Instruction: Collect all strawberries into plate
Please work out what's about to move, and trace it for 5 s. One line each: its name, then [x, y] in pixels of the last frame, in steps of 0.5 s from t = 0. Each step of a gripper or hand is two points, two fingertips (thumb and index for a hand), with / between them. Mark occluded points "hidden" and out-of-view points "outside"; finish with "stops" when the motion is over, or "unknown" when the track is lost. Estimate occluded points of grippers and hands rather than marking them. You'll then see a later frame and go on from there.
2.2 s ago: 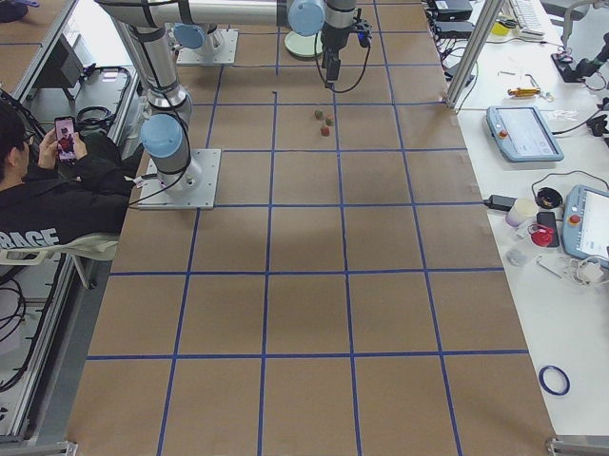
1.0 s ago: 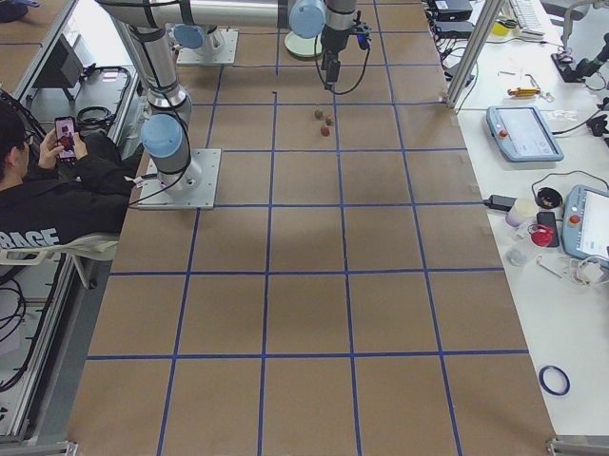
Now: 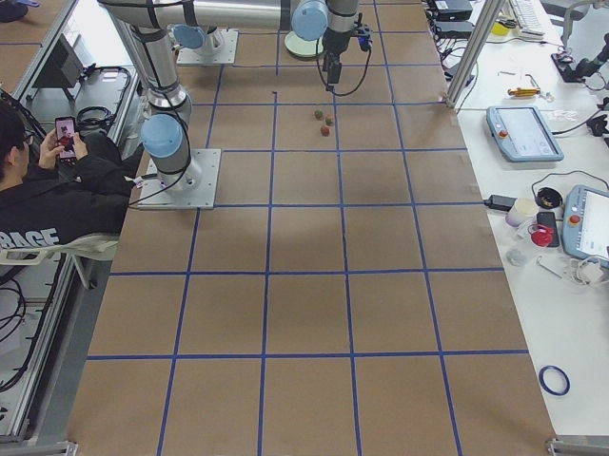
red strawberry: [325, 131] [325, 131] [325, 131] [325, 131] [325, 131] [325, 131] [325, 131] [326, 130] [326, 120] [325, 101] [324, 82]
robot's left gripper: [319, 0]/[316, 13] [319, 1]/[316, 13] [319, 2]/[316, 14] [318, 4]/[315, 16] [317, 5]/[314, 17] [317, 5]/[314, 17] [317, 5]/[314, 17] [317, 4]/[315, 17] [318, 1]/[316, 14] outside/[321, 2] outside/[322, 4]
robot's right gripper: [325, 72]/[328, 90] [329, 77]/[332, 95] [334, 96]/[336, 113] [330, 108]/[327, 123] [327, 116]/[323, 130] [326, 121]/[322, 134] [325, 124]/[321, 136] [324, 128]/[323, 133] [333, 114]/[332, 119] [334, 84]/[333, 90] [324, 74]/[324, 80]

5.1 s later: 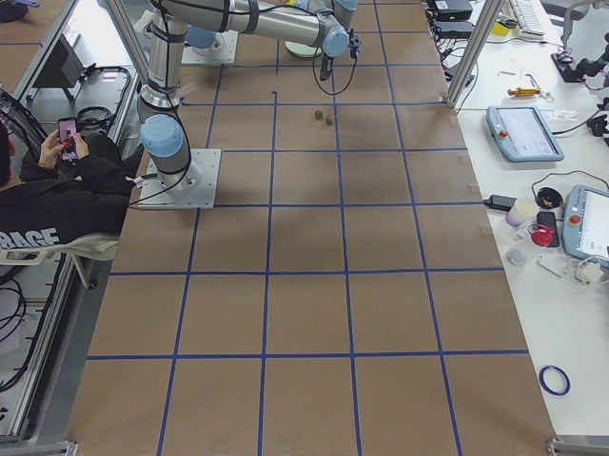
red strawberry: [324, 77] [319, 85] [315, 92] stops
red strawberry: [329, 121] [329, 121] [329, 121] [329, 121] [329, 121] [329, 121] [329, 121] [329, 121] [329, 121] [329, 121] [333, 103]
hand on the right: [74, 136]/[78, 133] [76, 136]/[79, 133] [78, 137]/[81, 134] [72, 159]/[77, 156] [70, 166]/[76, 162] [70, 166]/[76, 162] [70, 166]/[75, 162] outside outside outside outside
robot's right gripper: [322, 75]/[322, 80] [316, 81]/[316, 87] [313, 85]/[313, 92] [316, 72]/[317, 88] [334, 75]/[334, 91] [346, 95]/[340, 110] [339, 106]/[329, 119] [332, 110]/[322, 122] [333, 112]/[323, 124] [330, 117]/[325, 123] [336, 110]/[332, 115]

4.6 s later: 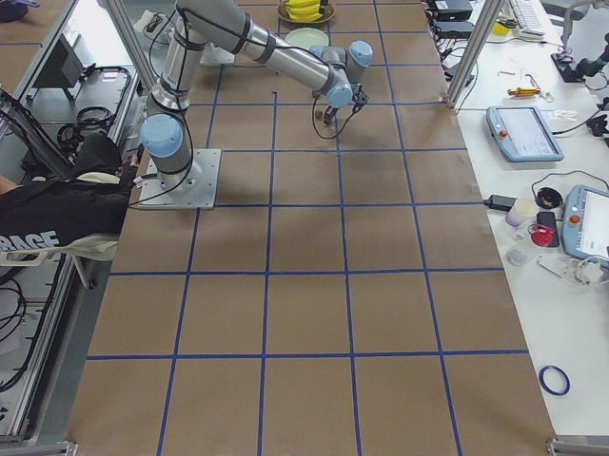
red strawberry: [329, 121] [333, 100] [333, 86] [323, 86] [314, 85] stops
robot's right gripper: [330, 117]/[325, 123] [338, 106]/[334, 111] [332, 74]/[329, 80] [317, 70]/[316, 76] [311, 76]/[310, 82] [310, 73]/[309, 86] [318, 64]/[317, 80] [322, 84]/[327, 99] [318, 104]/[322, 119] stops

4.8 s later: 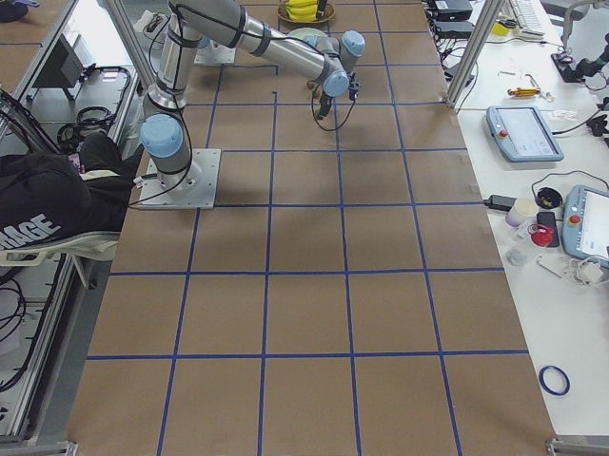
dark red-green strawberry: [319, 114] [319, 114] [322, 110] [331, 99] [327, 86] [322, 72] [319, 66] [316, 69] [314, 72] stops
robot's left gripper: [319, 6]/[318, 18] [319, 7]/[318, 19] [319, 7]/[318, 19] [319, 6]/[318, 18] [319, 2]/[318, 14] outside/[319, 6] stops
robot's right gripper: [321, 103]/[319, 118] [318, 108]/[316, 118] [317, 112]/[316, 117] [329, 98]/[328, 104] [333, 72]/[333, 78] [324, 63]/[324, 69] [315, 62]/[315, 68] [310, 65]/[310, 71] [309, 68]/[309, 76] [312, 53]/[313, 69] [317, 42]/[319, 58]

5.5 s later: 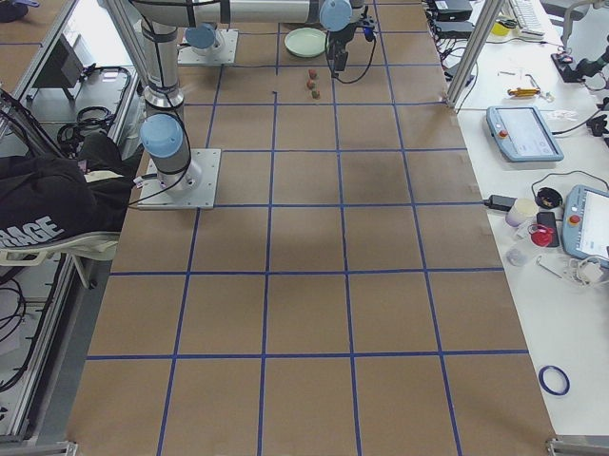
smartphone: [81, 170] hidden hidden [71, 159] [75, 163] [81, 169] [84, 173] [84, 175] [84, 175] hidden hidden
hand on the left: outside outside outside [60, 162]/[60, 152] [65, 164]/[65, 155] [71, 167]/[72, 160] [75, 169]/[76, 163] [75, 170]/[77, 163] [75, 170]/[78, 163] outside outside
hand on the right: outside outside [9, 167]/[10, 159] [62, 160]/[66, 157] [86, 159]/[91, 158] [88, 161]/[92, 160] [88, 163]/[93, 162] [87, 164]/[92, 162] [86, 164]/[92, 162] outside outside
robot's left gripper: [322, 4]/[322, 16] [327, 25]/[327, 37] [323, 46]/[321, 57] [320, 61]/[316, 70] [317, 66]/[313, 74] [312, 70]/[310, 73] [315, 58]/[313, 62] [315, 30]/[312, 34] [310, 24]/[307, 27] [315, 20]/[308, 30] [318, 36]/[313, 47]
robot's right gripper: [330, 60]/[334, 77] [332, 74]/[336, 93] [332, 79]/[336, 98] [329, 83]/[333, 102] stops

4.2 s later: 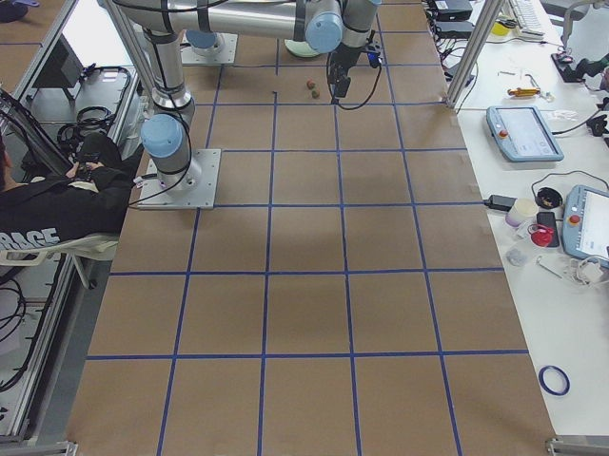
hand on the right: [86, 164]/[92, 162] outside outside outside [13, 82]/[18, 72] outside outside outside outside outside outside
robot's left gripper: [310, 24]/[307, 28] [317, 23]/[310, 33] [317, 43]/[313, 53] [314, 64]/[311, 72] [312, 75]/[309, 83] [309, 79]/[307, 84] [316, 69]/[314, 73] [318, 41]/[316, 45] [310, 31]/[307, 35] [317, 27]/[312, 38] [323, 45]/[321, 56]

